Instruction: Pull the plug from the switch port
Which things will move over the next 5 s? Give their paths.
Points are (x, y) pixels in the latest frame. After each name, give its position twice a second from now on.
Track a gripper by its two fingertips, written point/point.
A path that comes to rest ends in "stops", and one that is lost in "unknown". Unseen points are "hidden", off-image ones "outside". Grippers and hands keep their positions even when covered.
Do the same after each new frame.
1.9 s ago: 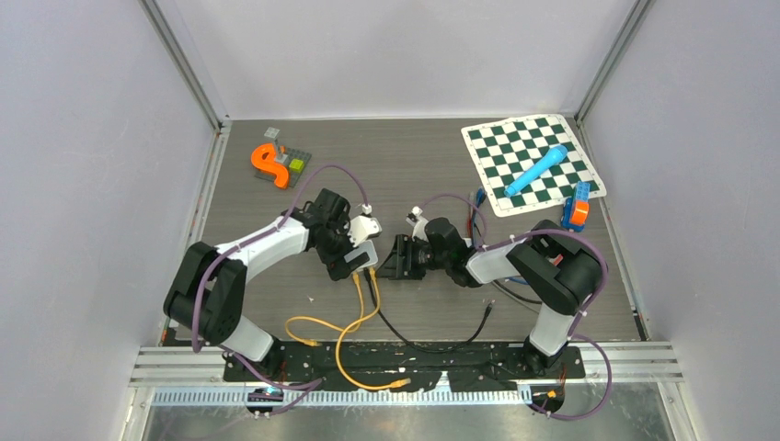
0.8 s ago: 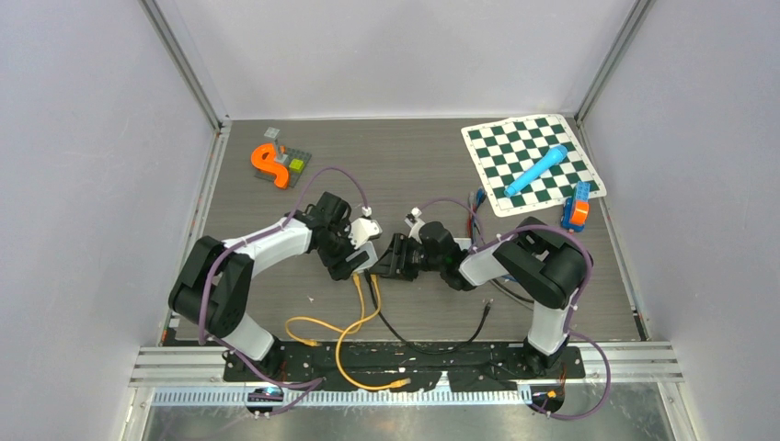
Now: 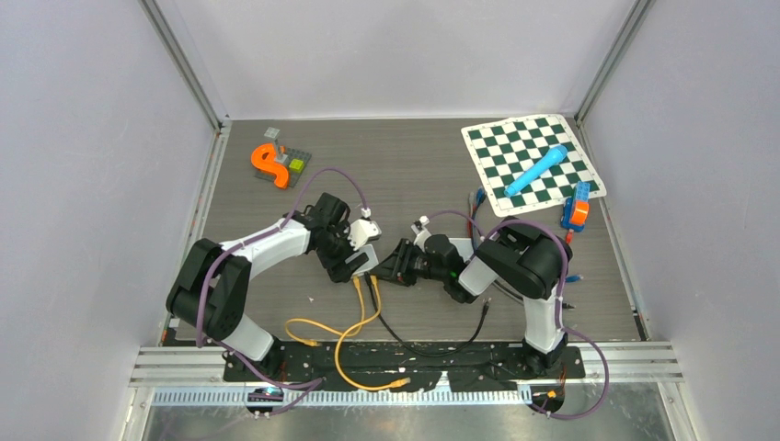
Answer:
yellow ethernet cable: (345, 335) (344, 335) (344, 335) (350, 346) (372, 330) (393, 304) (411, 283) (399, 276) (388, 268) stops
robot's right gripper: (371, 271)/(376, 275) (371, 271)/(372, 273) (371, 273)/(372, 273) (380, 286)/(380, 286) (412, 245)/(413, 245) (433, 220)/(434, 219) (434, 203)/(435, 202) (428, 210)/(429, 210) (398, 200)/(404, 200) (404, 206)/(417, 205) (380, 264)/(389, 261)

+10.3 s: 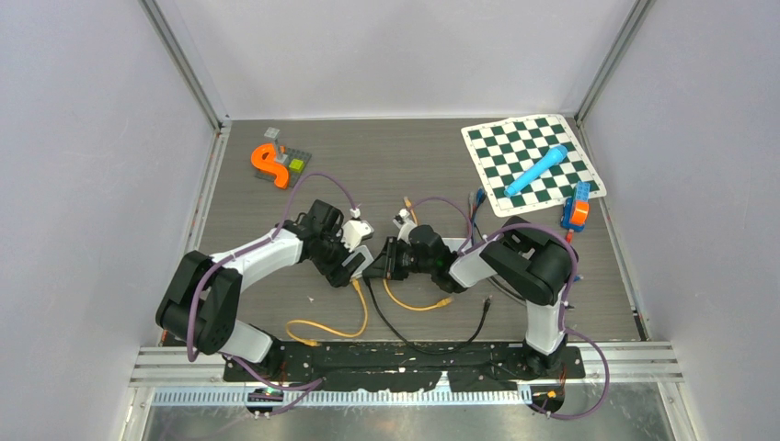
black ethernet cable: (419, 345) (419, 345) (419, 345) (419, 345) (419, 345) (425, 347) (432, 351) (434, 346) (415, 316) (388, 281) (374, 264)
robot's right gripper: (364, 274)/(366, 274) (365, 276)/(366, 276) (360, 275)/(365, 275) (358, 279)/(365, 279) (362, 279)/(365, 280) (362, 280)/(365, 280) (363, 293)/(365, 293) (379, 273)/(382, 273) (395, 213)/(398, 214) (391, 183)/(395, 187) (402, 206)/(414, 215)

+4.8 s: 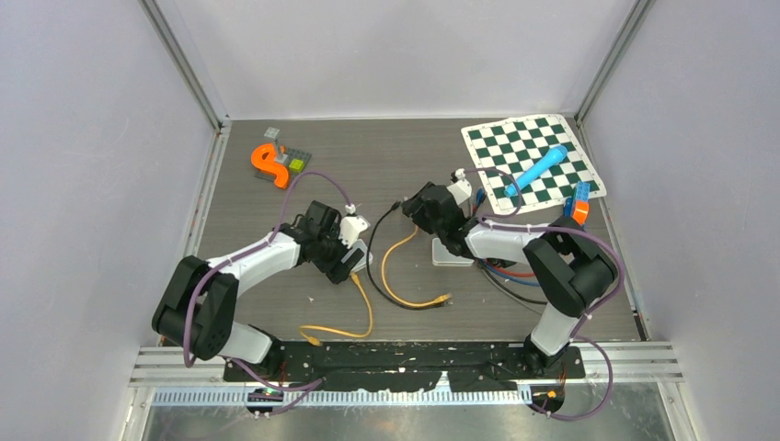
robot's right gripper: (403, 204)/(416, 214) (385, 251)/(391, 252) (363, 281)/(366, 281) (370, 273)/(374, 273) (357, 273)/(365, 274) (354, 278)/(362, 280) (349, 272)/(356, 274) (349, 271)/(354, 273) (349, 273)/(352, 274) (352, 275)/(353, 275) (355, 278)/(356, 278)

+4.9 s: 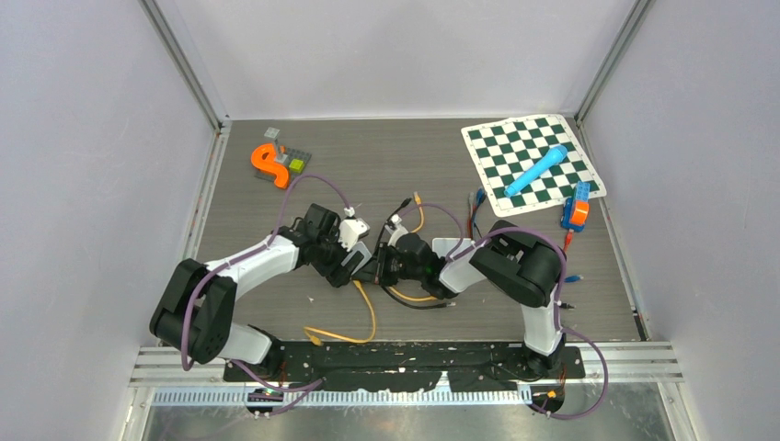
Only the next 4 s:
yellow ethernet cable: (351, 336) (351, 336) (350, 335) (352, 336) (372, 330) (392, 310) (391, 267) (384, 251) (381, 246)
robot's left gripper: (330, 262)/(347, 280) (331, 262)/(347, 280) (329, 262)/(346, 280) (329, 262)/(346, 280) (331, 261)/(348, 278) (328, 256)/(350, 279) (315, 233)/(343, 254) (306, 226)/(340, 239) (302, 222)/(338, 226)
robot's right gripper: (355, 278)/(356, 278) (354, 277)/(357, 278) (353, 276)/(355, 277) (353, 276)/(354, 276) (366, 291)/(367, 291) (394, 251)/(396, 251) (420, 203)/(422, 203) (404, 193)/(413, 192) (417, 197)/(441, 192)

